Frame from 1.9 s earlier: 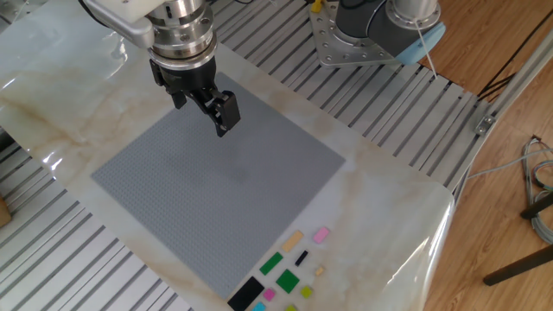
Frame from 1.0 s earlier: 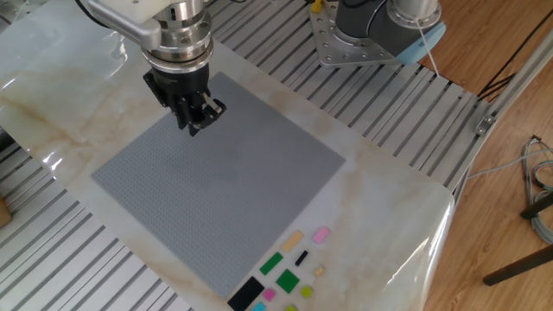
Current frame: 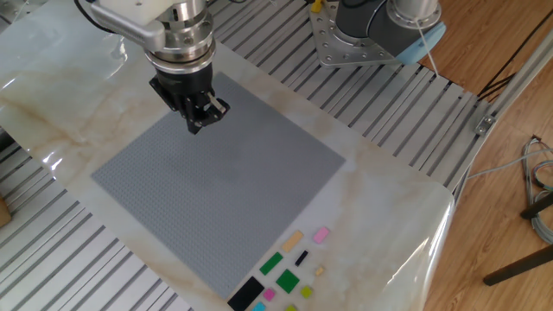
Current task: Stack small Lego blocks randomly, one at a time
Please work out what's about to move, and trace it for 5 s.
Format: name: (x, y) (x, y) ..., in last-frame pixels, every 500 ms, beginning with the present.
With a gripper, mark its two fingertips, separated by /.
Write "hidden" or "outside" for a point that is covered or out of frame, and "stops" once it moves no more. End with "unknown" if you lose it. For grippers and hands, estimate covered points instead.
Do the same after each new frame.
gripper: (200, 129)/(190, 124) (208, 145)/(196, 139) (216, 156)/(205, 150) (225, 175)/(210, 166) (233, 193)/(219, 184) (247, 215)/(232, 204) (258, 228)/(242, 216) (256, 259)/(243, 248) (256, 268)/(241, 255) (254, 278)/(239, 264) (253, 277)/(238, 264)

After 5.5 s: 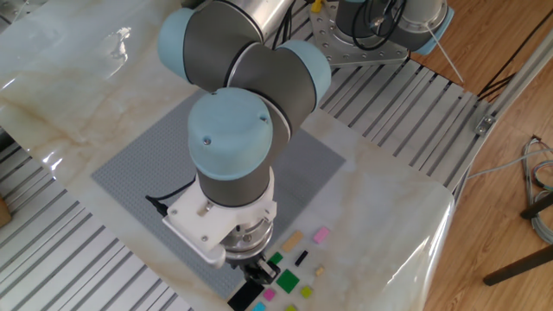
gripper: (251, 275)/(237, 263) (251, 272)/(237, 261) (249, 270)/(236, 259) (249, 270)/(235, 259) (248, 269)/(235, 259) (249, 270)/(236, 259) (249, 270)/(236, 260) (247, 270)/(234, 260) (252, 277)/(235, 264) (254, 292)/(237, 278) (251, 295)/(236, 281)

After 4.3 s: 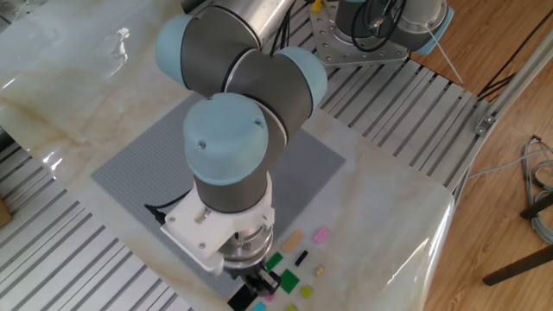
gripper: (254, 286)/(237, 272) (252, 294)/(236, 279) (255, 295)/(236, 278) (250, 298)/(233, 282) (247, 306)/(230, 290) (245, 306)/(229, 290) (247, 305)/(231, 289) stops

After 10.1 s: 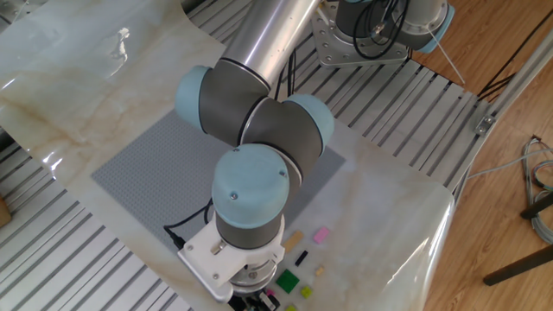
large black Lego plate: (245, 295) (245, 295) (246, 295) (246, 294) (245, 289) (245, 285) (240, 278) (233, 269) (226, 260) (222, 254) (216, 247)
gripper: (251, 305)/(237, 289) (252, 304)/(236, 288) (251, 305)/(235, 289) (249, 306)/(236, 292) (241, 298)/(241, 298) (240, 289)/(240, 288) (241, 288)/(241, 288) (234, 276)/(234, 276) (225, 266)/(224, 266) (214, 253)/(214, 253) (211, 249)/(211, 248)

